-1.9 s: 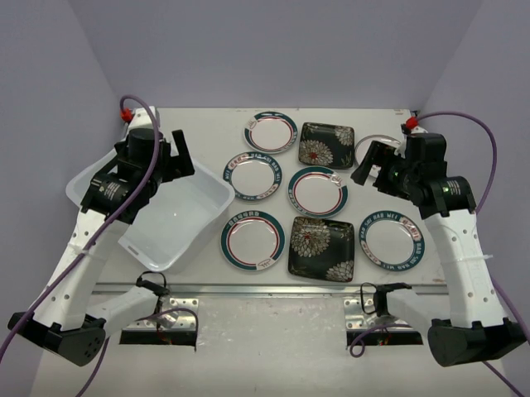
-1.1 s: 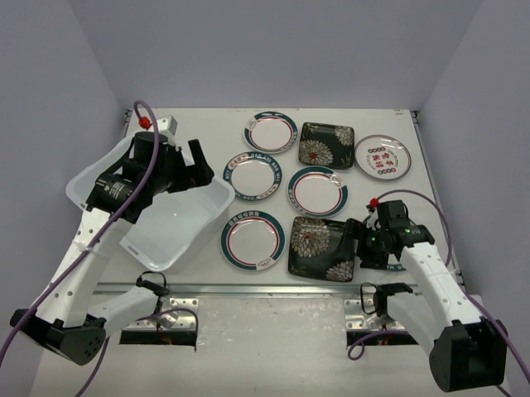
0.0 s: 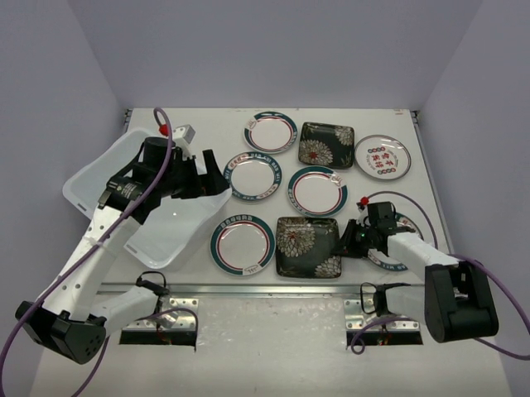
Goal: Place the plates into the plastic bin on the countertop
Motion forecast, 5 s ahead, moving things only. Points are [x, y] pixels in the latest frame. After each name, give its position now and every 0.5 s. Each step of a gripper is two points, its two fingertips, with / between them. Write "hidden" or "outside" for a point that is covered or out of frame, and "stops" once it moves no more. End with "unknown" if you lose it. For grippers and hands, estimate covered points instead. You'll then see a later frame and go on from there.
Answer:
black square floral plate: [308, 247] [306, 241] [307, 224] [304, 200] [303, 182] [201, 137] [139, 150] [147, 177] [147, 187] stops
robot's left gripper: [202, 187]/[229, 185] [206, 192]/[233, 191] [225, 193]/[247, 191] [244, 195]/[265, 192] [282, 176]/[282, 176] [215, 132]/[215, 131] [114, 158]/[114, 157] [131, 177]/[131, 176] [121, 184]/[136, 169] [116, 179]/[136, 158] [183, 186]/[208, 173]
robot's right gripper: [334, 253]/[336, 254] [332, 245]/[333, 245] [335, 231]/[335, 231] [333, 206]/[333, 206] [334, 191]/[334, 191] [334, 175]/[348, 187] [334, 185]/[349, 198] [330, 181]/[345, 194] [328, 182]/[343, 195] [331, 173]/[349, 188] [339, 164]/[357, 181]

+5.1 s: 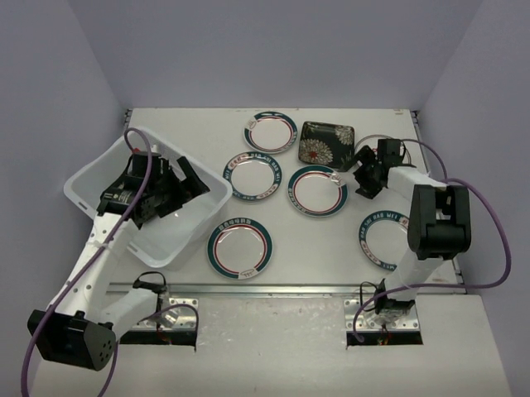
black square floral plate: [326, 145] [326, 145] [326, 144] [322, 142] [321, 128] [274, 130] [251, 132] [213, 144] [156, 163] [145, 176] [147, 186]
robot's left gripper: [184, 203]/[209, 190] [188, 198]/[212, 187] [192, 199]/[216, 188] [195, 196]/[218, 186] [200, 189]/[222, 179] [222, 146]/[241, 135] [234, 128]/[236, 127] [172, 129]/[174, 127] [120, 165]/[122, 163] [128, 178]/[130, 176] [119, 200]/[137, 179]
robot's right gripper: [341, 170]/[356, 189] [342, 163]/[348, 176] [343, 164]/[343, 166] [341, 160]/[341, 160] [341, 142]/[341, 142] [316, 134]/[316, 135] [280, 148]/[280, 148] [296, 132]/[304, 153] [305, 154]/[319, 170] [304, 159]/[318, 172] [303, 161]/[318, 173]

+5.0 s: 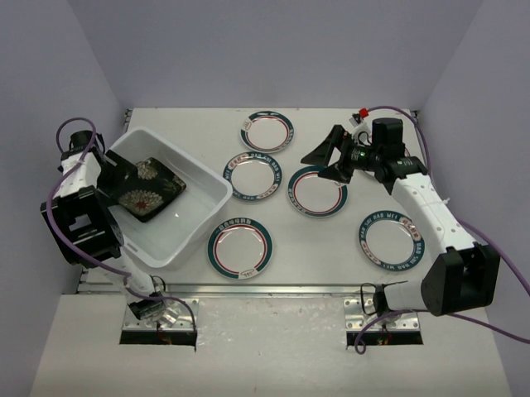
round plate with teal and red rim: [239, 248] [239, 248] [239, 248] [239, 249] [252, 228] [244, 202] [173, 168] [135, 169] [143, 187] [145, 191] [145, 191]
robot's left gripper: [119, 200]/[137, 179] [124, 205]/[144, 186] [106, 180]/[129, 161] [149, 168]/[177, 152] [169, 195]/[197, 183] [218, 193]/[233, 191] [190, 165]/[190, 165] [118, 183]/[118, 182] [117, 203]/[131, 178] [119, 202]/[136, 178] [140, 171]/[162, 150]
robot's right gripper: [303, 161]/[318, 173] [294, 181]/[311, 190] [280, 244]/[300, 246] [266, 248]/[274, 250] [276, 237]/[276, 237] [278, 197]/[278, 197] [277, 183]/[294, 189] [303, 192]/[325, 198] [313, 200]/[337, 207] [318, 203]/[340, 218] [327, 209]/[341, 231]

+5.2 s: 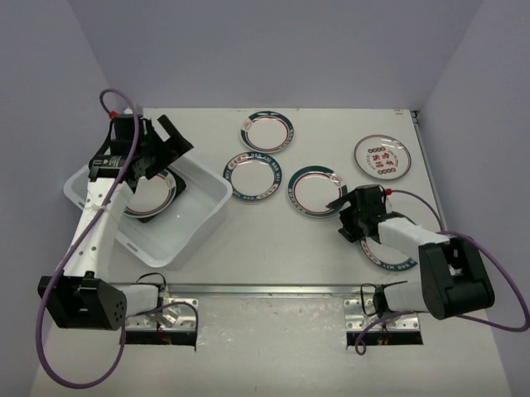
round plate with teal and red rim: [317, 191] [316, 189] [286, 178] [237, 161] [179, 156] [133, 178] [143, 189] stops
round plate with lettered teal rim: [253, 175] [253, 175] [253, 175] [253, 175] [253, 175] [253, 175] [253, 175] [254, 178] [265, 168] [265, 154] [254, 152]
robot's left gripper: [165, 163]/[189, 146] [183, 178]/[208, 166] [217, 168]/[239, 164] [233, 160]/[233, 160] [123, 156]/[123, 156] [111, 191]/[111, 190] [114, 205]/[125, 178] [146, 171]/[166, 149] [186, 174]/[208, 164] [219, 163]/[228, 160] [226, 151]/[226, 151]
robot's right gripper: [328, 207]/[339, 230] [331, 210]/[331, 210] [309, 164]/[309, 164] [288, 184]/[288, 184] [297, 176]/[314, 189] [295, 185]/[313, 198] [285, 182]/[301, 197] [274, 183]/[276, 184] [295, 185]/[295, 185] [289, 167]/[289, 167] [286, 153]/[291, 163]

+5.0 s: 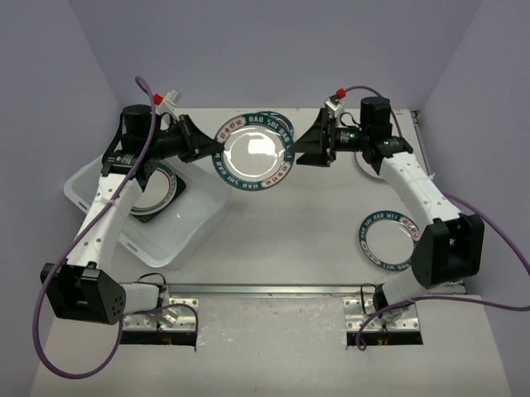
round plate with lettered teal rim: [253, 152] [181, 155] [138, 184] [147, 186] stops
round plate with teal and red rim: [267, 131] [267, 131] [267, 131] [267, 131] [267, 131] [273, 136] [268, 150] [226, 155] [176, 161] [138, 184] [142, 191]
robot's left gripper: [222, 146]/[222, 146] [126, 185]/[126, 185] [118, 200]/[123, 189] [128, 210]/[140, 183] [159, 175]/[181, 157] [160, 192]/[185, 176] [203, 167]/[222, 158] [221, 148]/[221, 148] [102, 169]/[102, 169] [115, 186]/[117, 184] [113, 200]/[129, 175]
robot's right gripper: [291, 149]/[298, 160] [317, 163]/[330, 179] [314, 165]/[326, 182] [293, 164]/[308, 181] [283, 137]/[293, 152] [291, 144]/[291, 144] [299, 133]/[299, 133] [270, 158]/[271, 158] [300, 172]/[322, 182] [308, 177]/[330, 185] [306, 182]/[329, 190]

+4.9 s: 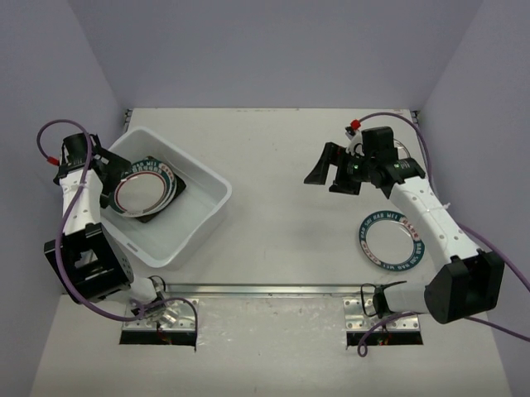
white plate with red characters: [383, 157] [383, 157] [383, 157] [383, 157] [377, 160] [343, 161] [274, 157] [266, 156] [263, 158] [214, 152] [152, 160]
robot's left gripper: [111, 197]/[127, 172] [133, 187]/[154, 166] [202, 193]/[231, 186] [188, 194]/[219, 190] [184, 199]/[215, 195] [195, 179]/[226, 174] [211, 152]/[236, 139] [236, 148]/[236, 148] [232, 148]/[232, 148] [178, 140]/[178, 140] [118, 180]/[118, 180]
robot's right gripper: [307, 181]/[329, 189] [318, 174]/[343, 183] [348, 170]/[373, 163] [353, 166]/[369, 156] [359, 161]/[360, 161] [323, 168]/[323, 168] [280, 175]/[280, 175] [266, 185]/[266, 185] [260, 195]/[263, 169] [256, 189]/[272, 155] [280, 125]/[305, 127]

